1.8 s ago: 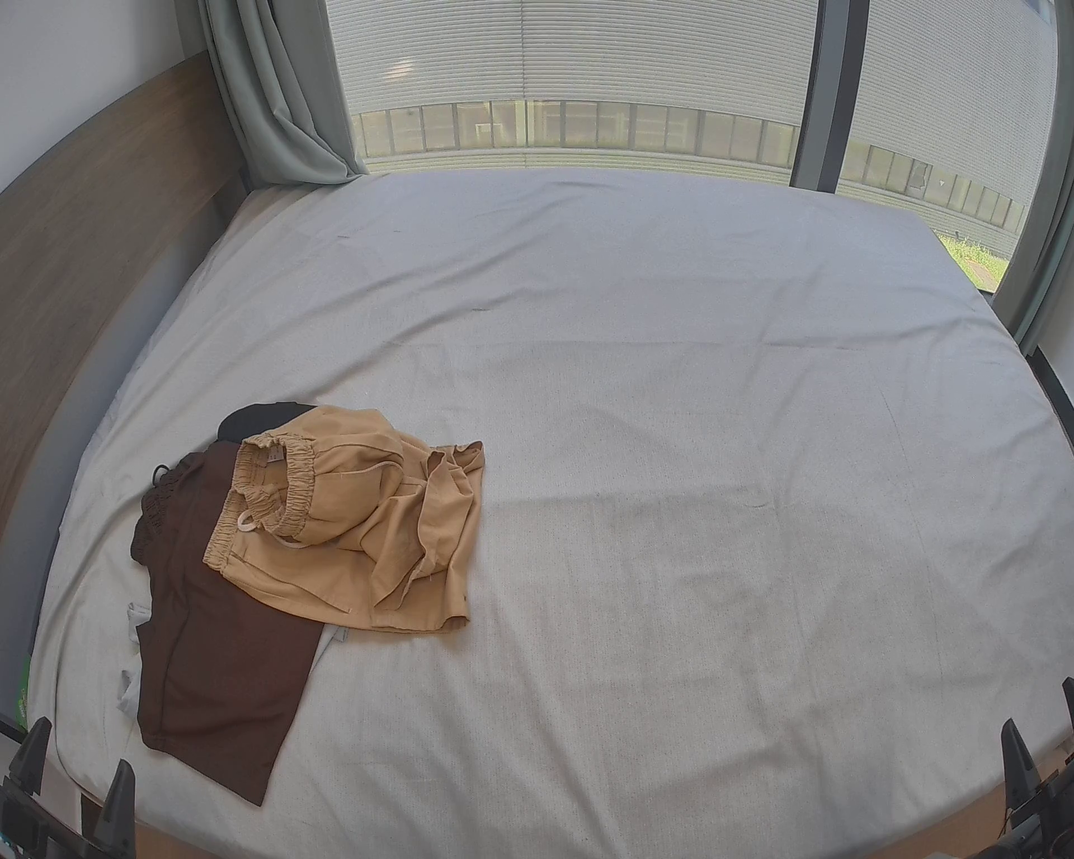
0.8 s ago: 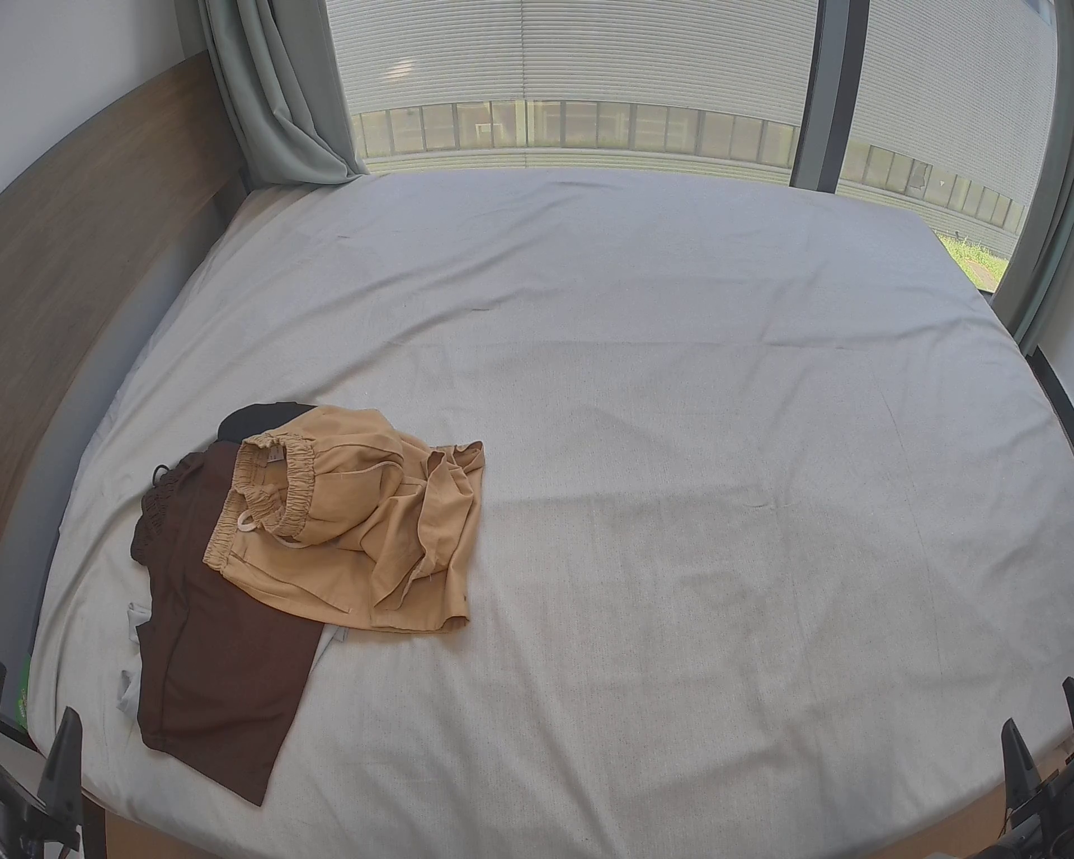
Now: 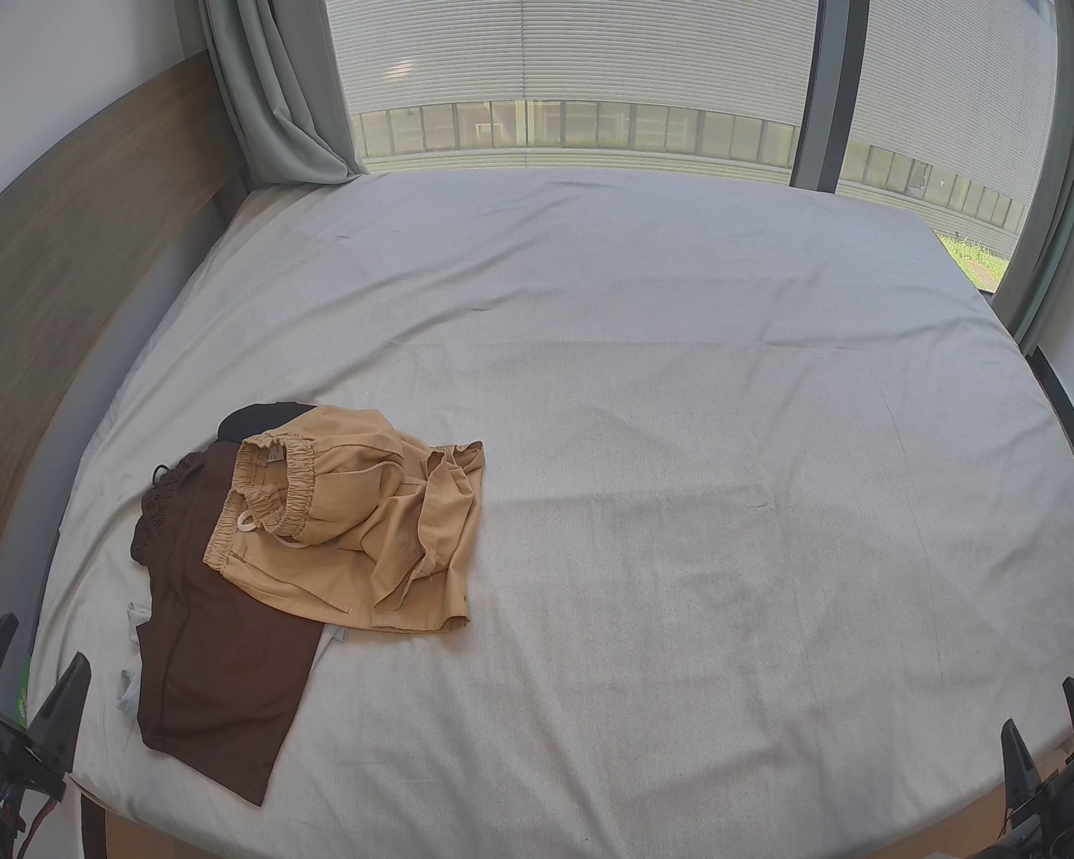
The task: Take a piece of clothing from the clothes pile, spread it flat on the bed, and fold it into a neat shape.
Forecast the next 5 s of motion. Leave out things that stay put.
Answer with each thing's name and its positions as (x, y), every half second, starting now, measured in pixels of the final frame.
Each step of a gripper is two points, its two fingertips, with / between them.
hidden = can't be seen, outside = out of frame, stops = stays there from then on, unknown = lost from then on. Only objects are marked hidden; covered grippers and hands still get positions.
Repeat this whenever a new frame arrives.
robot's left gripper: (18, 618)/(84, 658) (68, 585)/(136, 616) (127, 547)/(196, 557) (173, 504)/(232, 506) (206, 485)/(261, 482) (238, 477)/(292, 473) (268, 477)/(322, 473) (294, 471)/(348, 467) (309, 464)/(361, 457) (312, 465)/(365, 458) (336, 473)/(339, 473)

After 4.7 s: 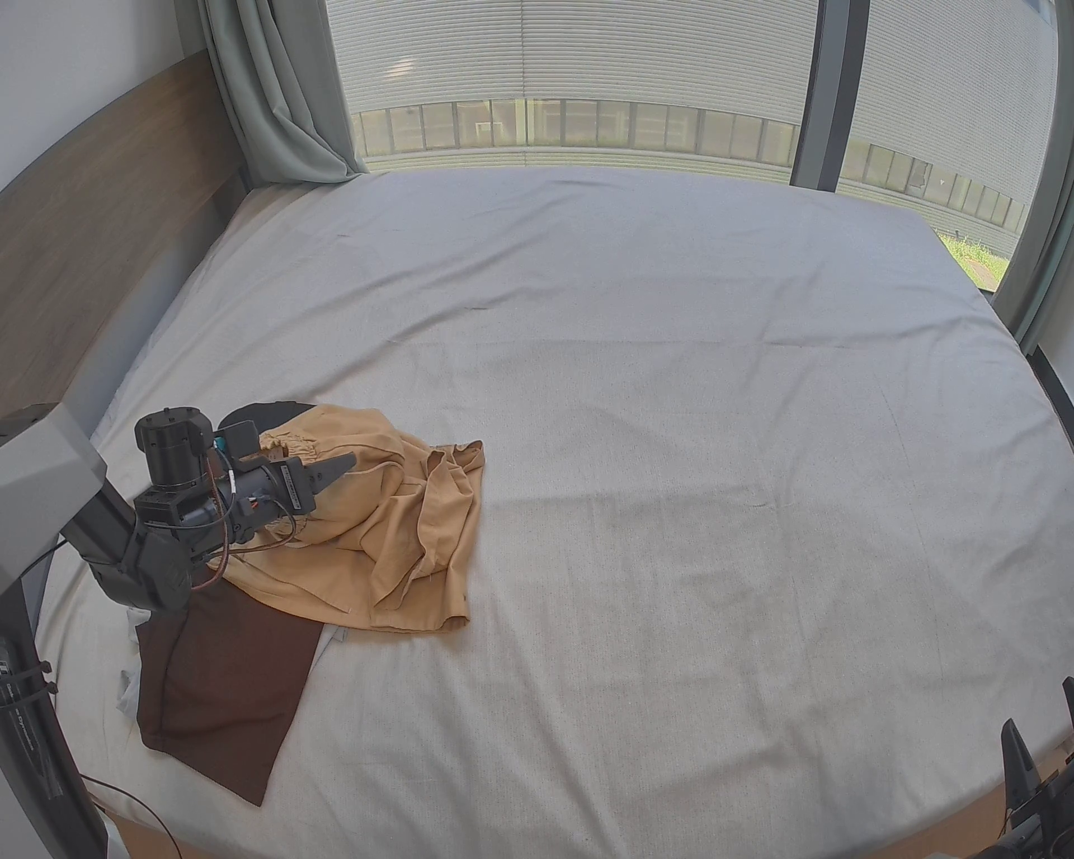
tan drawstring trousers: (356, 520) (356, 518) (355, 516) (353, 514) (352, 512) (353, 509) (355, 502) (359, 497) (368, 493) (399, 481) (463, 480)
robot's left gripper: (322, 465)/(354, 461) (335, 474)/(338, 474) (316, 464)/(319, 463) (304, 444)/(307, 443) (291, 426)/(293, 424) (295, 422)/(297, 419) (299, 390)/(301, 386) (299, 381)/(301, 376) (309, 376)/(310, 370) (338, 331)/(339, 324) (420, 299)/(421, 292)

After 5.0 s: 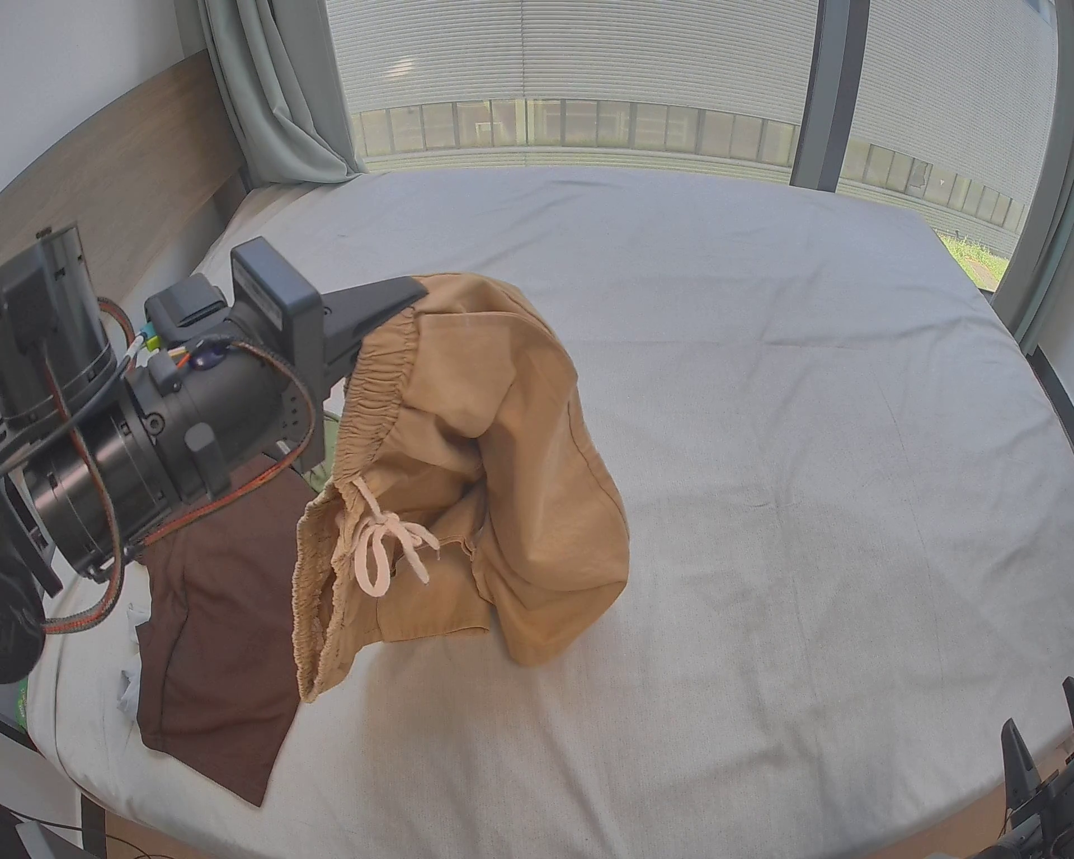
tan drawstring trousers: (463, 480) (512, 490) (539, 540) (591, 565) (733, 529) (695, 544) (612, 594) (576, 617) (570, 623) stops
robot's left gripper: (420, 299)/(421, 292) (509, 318)/(511, 311) (611, 382)/(614, 376) (736, 406)/(740, 399) (843, 188)/(843, 177) (679, 356)/(683, 348) (566, 468)/(569, 464) (503, 476)/(506, 474) (430, 523)/(433, 521) (407, 529)/(410, 527) (402, 531)/(404, 529)

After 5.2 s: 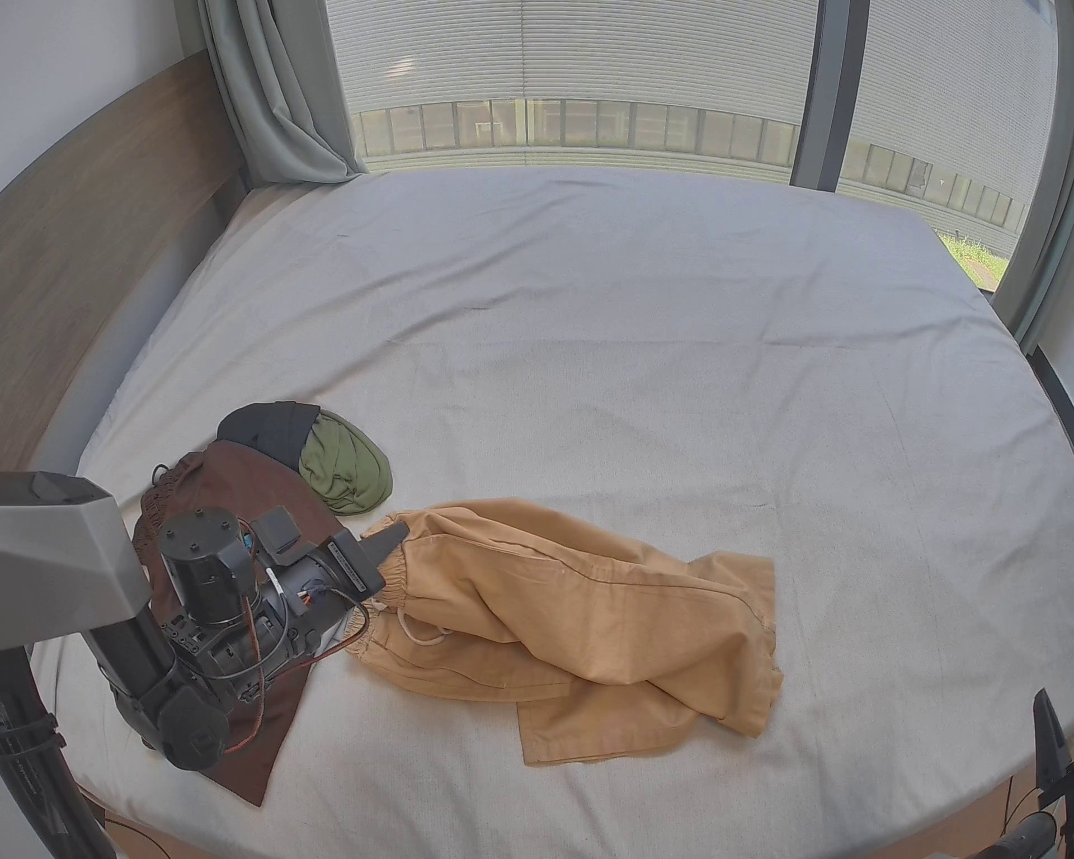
robot's left gripper: (402, 532)/(405, 530) (398, 525)/(401, 523) (379, 519)/(382, 517) (370, 516)/(373, 514) (365, 512)/(368, 511) (358, 512)/(361, 511) stops
robot's right gripper: (1042, 690)/outside (1010, 668)/(1057, 627) (972, 579)/(1007, 552) (877, 524)/(920, 505) (825, 540)/(866, 536) (804, 560)/(843, 561) (781, 566)/(821, 573) (762, 581)/(802, 593) (749, 582)/(787, 597) (737, 590)/(774, 609) (711, 597)/(745, 619)

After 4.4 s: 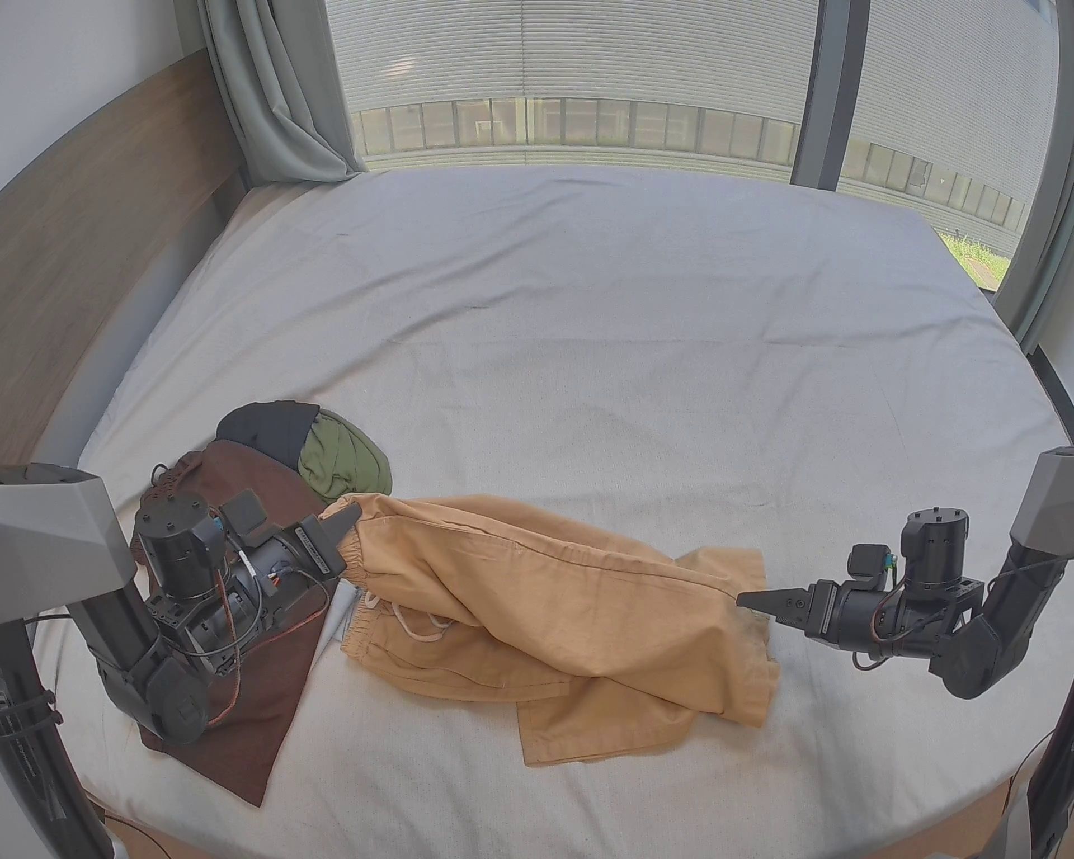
tan drawstring trousers: (552, 621) (552, 620) (552, 619) (555, 617) (554, 617) (554, 617) (555, 616) (556, 608) (557, 596) (555, 587) (554, 579)
robot's left gripper: (355, 512)/(358, 511) (355, 511)/(358, 509) (355, 510)/(358, 509) (356, 509)/(359, 508) (357, 509)/(360, 507) (357, 509)/(360, 507) (357, 508)/(360, 506) (362, 500)/(365, 498) (367, 456)/(370, 455) (357, 444)/(360, 444) (330, 441)/(333, 441)
robot's right gripper: (740, 596)/(778, 613) (715, 597)/(749, 618) (715, 584)/(743, 604) (732, 576)/(750, 591) (714, 584)/(734, 600) (715, 569)/(734, 592) (721, 576)/(726, 582) (727, 564)/(727, 565) (749, 511)/(749, 513) (768, 483)/(768, 484) (778, 468)/(778, 468)

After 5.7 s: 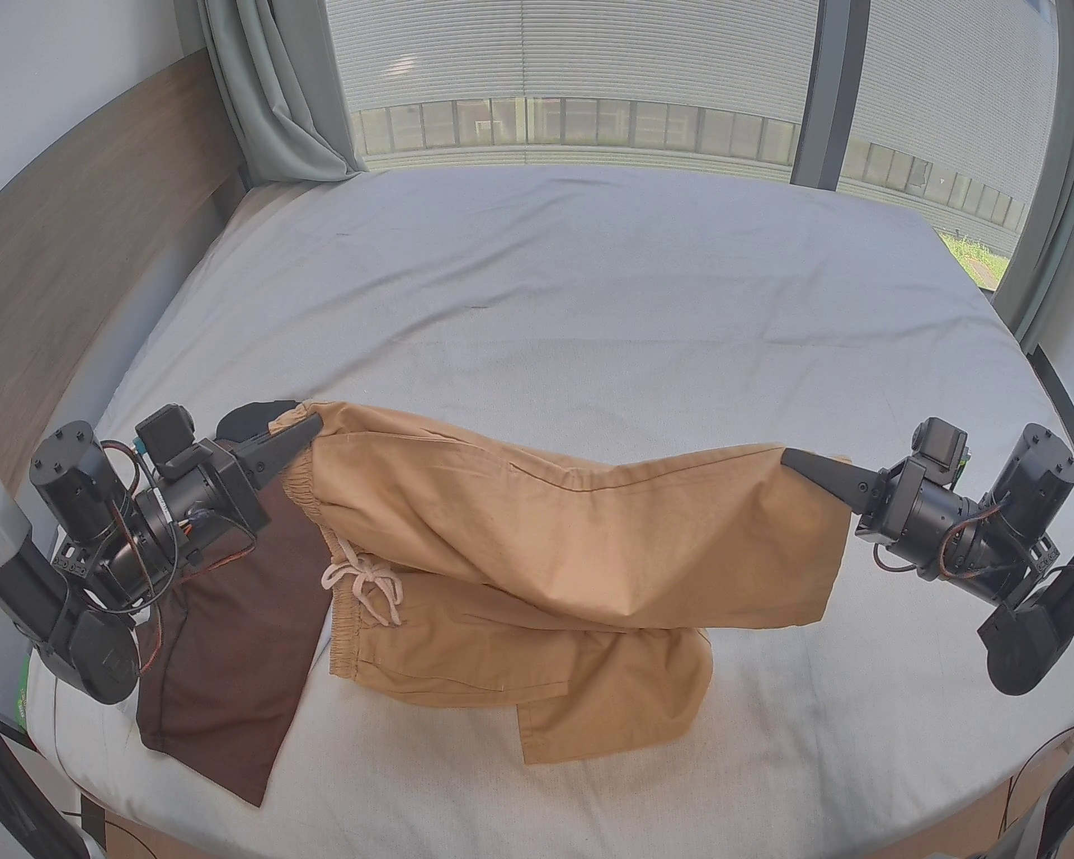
tan drawstring trousers: (554, 569) (552, 559) (552, 547) (549, 537) (549, 537) (544, 535) (542, 528) (540, 528) stops
robot's left gripper: (315, 422)/(318, 423) (308, 413)/(311, 413) (301, 400)/(304, 400) (295, 381)/(296, 380) (293, 380)/(295, 379) (298, 385)/(300, 384) (309, 380)/(311, 379) (321, 371)/(323, 370) (335, 379)/(337, 377) (341, 378)/(343, 377) (346, 381)/(348, 380)
robot's right gripper: (787, 452)/(787, 453) (803, 439)/(803, 440) (818, 427)/(818, 428) (822, 425)/(822, 426) (821, 427)/(821, 428) (805, 417)/(805, 417) (789, 390)/(789, 391) (769, 384)/(770, 384) (749, 384)/(750, 384) (730, 382)/(731, 382) (722, 379)/(723, 379)

